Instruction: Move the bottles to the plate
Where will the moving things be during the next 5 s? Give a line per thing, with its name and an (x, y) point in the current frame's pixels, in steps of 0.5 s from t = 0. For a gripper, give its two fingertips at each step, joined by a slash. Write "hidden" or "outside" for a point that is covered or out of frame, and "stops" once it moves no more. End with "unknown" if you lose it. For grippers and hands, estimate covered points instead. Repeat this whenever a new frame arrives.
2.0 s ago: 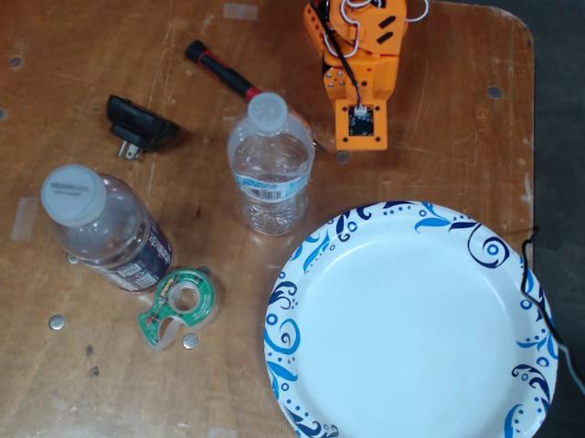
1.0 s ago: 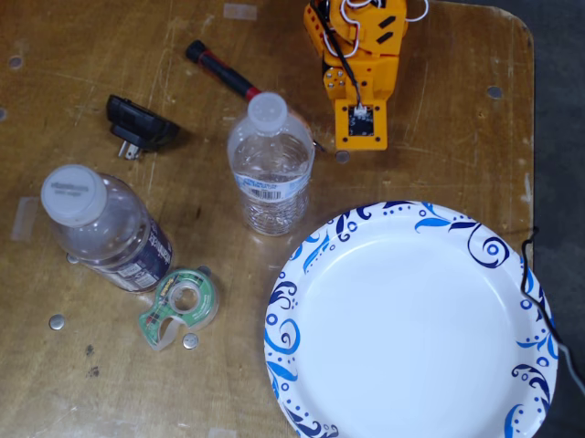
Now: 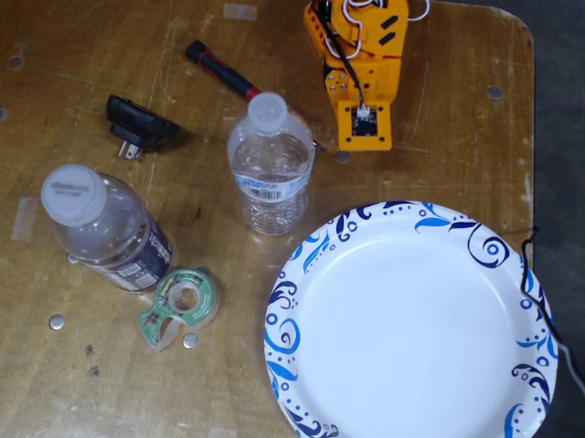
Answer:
clear water bottle with light blue label: (271, 167) (271, 167) (271, 167) (271, 167) (271, 167) (271, 167) (271, 167) (271, 167) (271, 167) (251, 155) (289, 129)
gripper: (364, 156)/(364, 156) (418, 175)/(418, 175) (431, 119)/(431, 119) (343, 62)/(327, 64) (329, 60)/(254, 67) (297, 118)/(225, 110) (287, 107)/(234, 101) (295, 143)/(242, 138) (292, 139)/(246, 134) (244, 120)/(226, 115) (278, 51)/(255, 51)

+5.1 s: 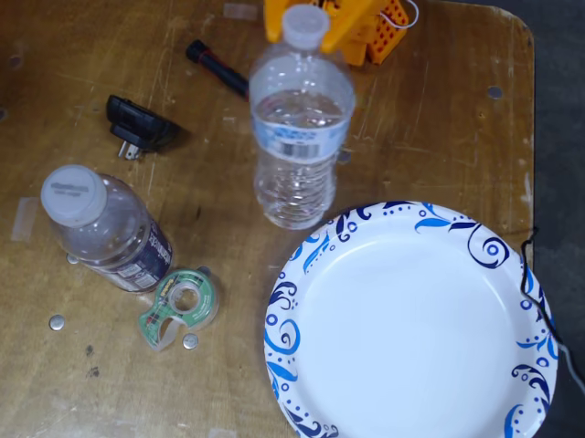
clear water bottle with light blue label: (300, 123) (433, 191) (502, 278) (505, 283) (485, 281) stops
gripper: (303, 44)/(278, 45) (503, 149)/(476, 158) outside/(579, 294) outside/(583, 296) (571, 298)/(532, 311) outside/(514, 319) outside/(514, 242) (252, 105)/(172, 104) (170, 95)/(122, 79) (133, 181)/(80, 155) (90, 224)/(45, 192)

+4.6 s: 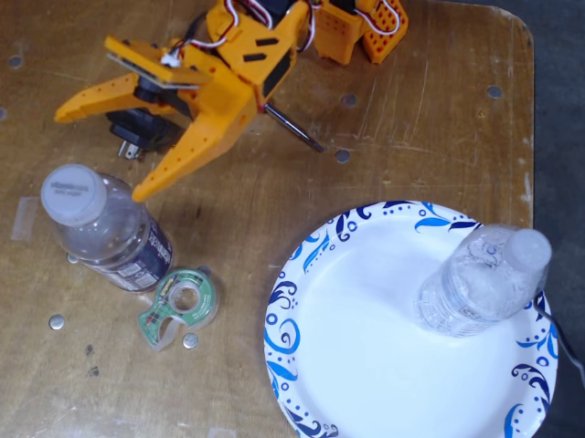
vitaminwater bottle with purple label: (108, 229) (108, 229) (108, 229) (108, 229) (105, 228) (91, 225) (110, 238) (303, 262) (399, 272) (384, 266) (378, 272)
gripper: (126, 195)/(74, 168) (89, 225)/(43, 193) (80, 244)/(37, 210) (78, 250)/(34, 216) (61, 249)/(39, 226) (42, 234)/(26, 216) (45, 212)/(14, 198) (335, 297)/(283, 299) (436, 261)/(384, 268) (413, 284)/(369, 286) (414, 308)/(371, 312)

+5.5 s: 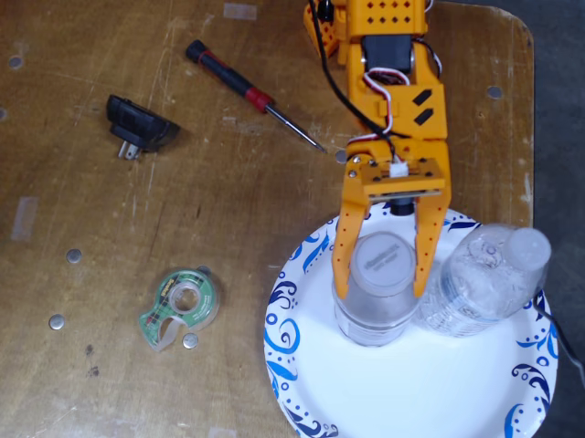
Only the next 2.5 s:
vitaminwater bottle with purple label: (378, 287) (380, 289) (388, 290) stops
gripper: (416, 309)/(374, 312) (454, 263)/(364, 284) (408, 29)/(361, 45) (350, 75)/(345, 75) (322, 141)/(318, 141) (327, 152)/(323, 152)

